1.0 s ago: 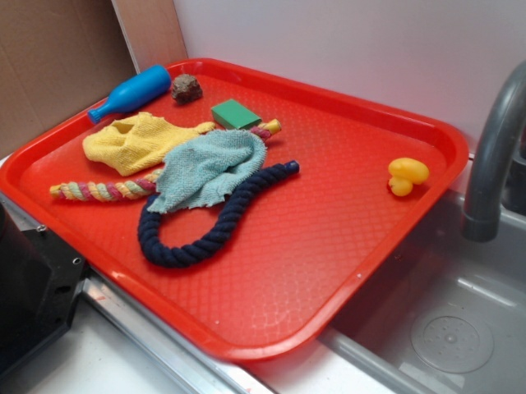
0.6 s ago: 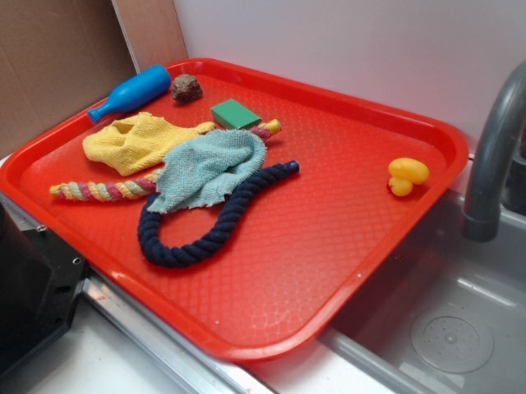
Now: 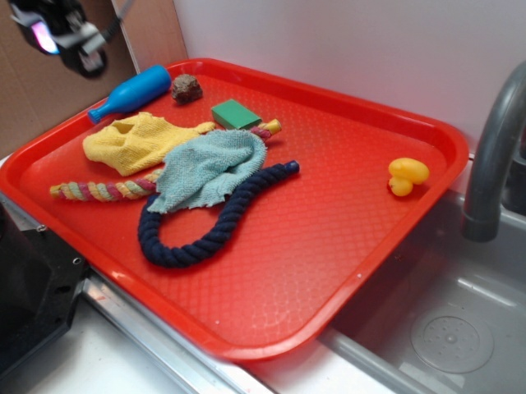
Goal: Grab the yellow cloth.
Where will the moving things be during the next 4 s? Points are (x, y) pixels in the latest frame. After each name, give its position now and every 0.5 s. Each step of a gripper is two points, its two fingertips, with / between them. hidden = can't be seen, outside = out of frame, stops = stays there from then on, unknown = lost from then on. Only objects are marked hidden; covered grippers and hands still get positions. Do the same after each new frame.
yellow cloth: (141, 143) (141, 143) (140, 143) (141, 143) (148, 142) (153, 140) (131, 130) (93, 95) (105, 34)
robot's right gripper: (72, 51)/(104, 69) (148, 102)/(172, 133) (128, 135)/(152, 165) (92, 127)/(118, 154) (131, 137)/(150, 165) (143, 143)/(162, 169) (116, 147)/(130, 162) (61, 108)/(75, 117) outside

